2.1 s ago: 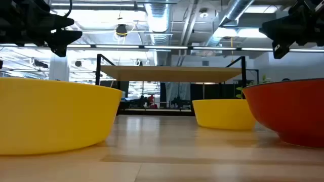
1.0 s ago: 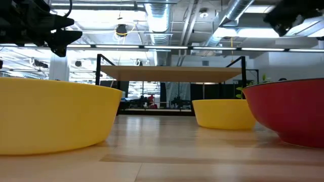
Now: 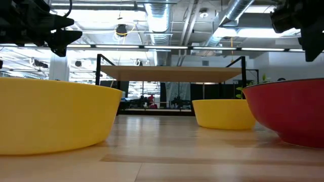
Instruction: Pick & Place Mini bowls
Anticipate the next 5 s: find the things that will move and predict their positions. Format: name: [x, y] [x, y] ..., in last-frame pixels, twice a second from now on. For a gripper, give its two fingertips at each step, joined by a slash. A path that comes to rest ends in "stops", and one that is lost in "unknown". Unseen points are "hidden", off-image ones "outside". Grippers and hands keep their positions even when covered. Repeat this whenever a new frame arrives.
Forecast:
red mini bowl: hidden hidden hidden hidden hidden hidden hidden [303, 93] [283, 38] [258, 14] [226, 35]
robot's right gripper: [307, 51]/[310, 61] [307, 67]/[312, 74] [323, 97]/outside [315, 107]/[323, 112] [312, 107]/[317, 111] [309, 108]/[311, 109] [307, 105]/[307, 105] [309, 91]/[309, 92] [289, 38]/[289, 38] [256, 13]/[256, 13] [218, 27]/[218, 27]

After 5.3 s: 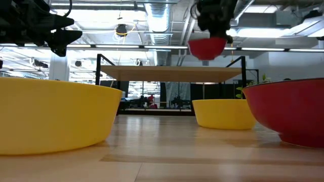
red mini bowl: [207, 49] [204, 53] [201, 56] [201, 57] stops
robot's right gripper: [211, 51]/[211, 51] [207, 59]/[207, 59] [206, 59]/[206, 59] [206, 59]/[206, 59] [206, 59]/[206, 59] [204, 64]/[204, 64] [204, 64]/[205, 65] [203, 59]/[205, 61] [206, 40]/[208, 42] [212, 25]/[213, 28] [212, 21]/[212, 25]

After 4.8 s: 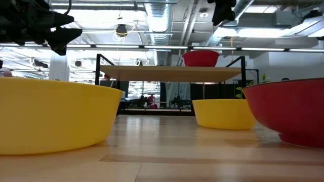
robot's left gripper: [82, 31]/[73, 20] [82, 31]/[73, 20] [82, 31]/[73, 20] [82, 31]/[73, 20] [82, 31]/[73, 20] [82, 30]/[73, 20] [82, 30]/[73, 18] [82, 26]/[73, 14] [82, 21]/[72, 7] [83, 14]/outside [82, 19]/outside
robot's right gripper: [213, 22]/[214, 25] [207, 16]/[207, 19] [204, 2]/[204, 6] outside/[203, 4] outside/[218, 6] outside/[226, 2] outside outside outside outside outside

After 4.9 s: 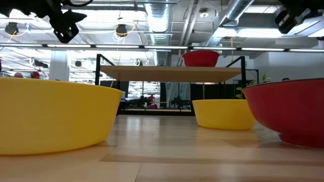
robot's left gripper: [85, 17]/outside [50, 37]/[48, 13] [42, 58]/[46, 39] [37, 75]/[46, 60] [36, 89]/[45, 77] [34, 100]/[46, 90] [42, 102]/[54, 92] [44, 101]/[55, 91] [45, 100]/[56, 91] [51, 100]/[62, 91] [47, 109]/[58, 102]

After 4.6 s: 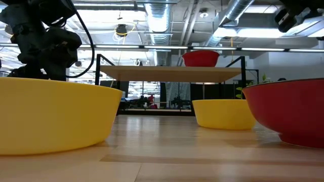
red mini bowl with patterned interior: hidden hidden hidden hidden [80, 46] [118, 11] [145, 5] [154, 8] [156, 12] [152, 17] [151, 18]
robot's left gripper: [51, 100]/[62, 91] [48, 111]/[59, 104] [53, 108]/[55, 107] [50, 104]/[50, 104] [73, 61]/[73, 61] [119, 24]/[120, 24] [146, 13]/[146, 12] [148, 14]/[148, 13] [146, 18]/[147, 18] [141, 21]/[141, 21] [139, 20]/[139, 20]
robot's right gripper: outside outside outside outside outside outside outside outside outside outside outside/[178, 5]

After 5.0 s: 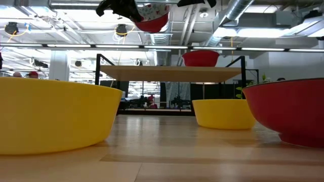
red mini bowl with patterned interior: [151, 18] [151, 18] [151, 18] [152, 19] [153, 20] [155, 18] [163, 15] [174, 12] [192, 22] [197, 34] [197, 43]
robot's left gripper: [139, 20]/[139, 20] [139, 19]/[139, 19] [140, 18]/[140, 17] [140, 17]/[140, 17] [140, 17]/[141, 16] [137, 14]/[145, 9] outside outside outside outside outside
robot's right gripper: outside/[178, 5] [165, 1]/[170, 8] [163, 11]/[167, 16] [164, 14]/[166, 16] [165, 16]/[166, 16] [165, 17]/[165, 17] [170, 17]/[170, 17] [185, 12]/[185, 12] [201, 25]/[201, 25] [206, 36]/[206, 36] [206, 46]/[206, 46]

